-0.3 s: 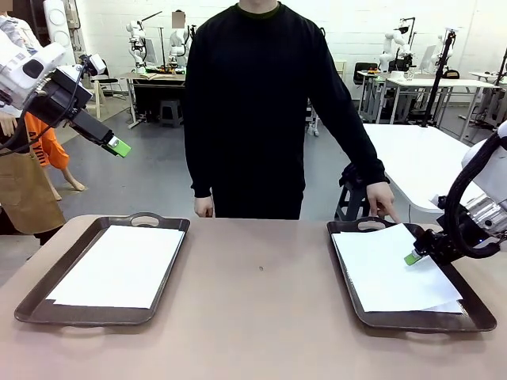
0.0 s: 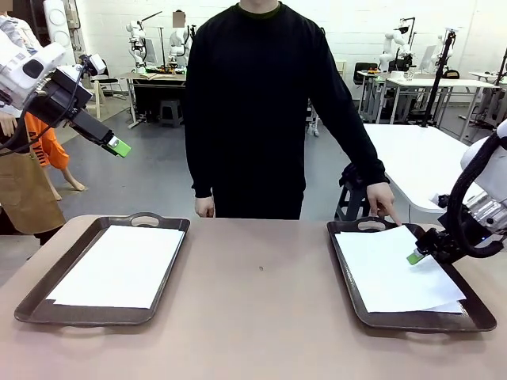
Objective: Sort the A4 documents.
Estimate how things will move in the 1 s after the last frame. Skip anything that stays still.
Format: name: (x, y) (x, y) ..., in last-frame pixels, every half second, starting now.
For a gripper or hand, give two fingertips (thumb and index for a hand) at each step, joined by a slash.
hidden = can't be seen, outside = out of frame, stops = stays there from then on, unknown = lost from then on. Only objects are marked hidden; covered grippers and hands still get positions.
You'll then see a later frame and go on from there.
hand on the right: (374, 215)/(400, 225) (322, 197)/(329, 198) (306, 212)/(311, 216)
robot's right gripper: (430, 267)/(411, 258) (439, 254)/(416, 250) (440, 252)/(416, 249)

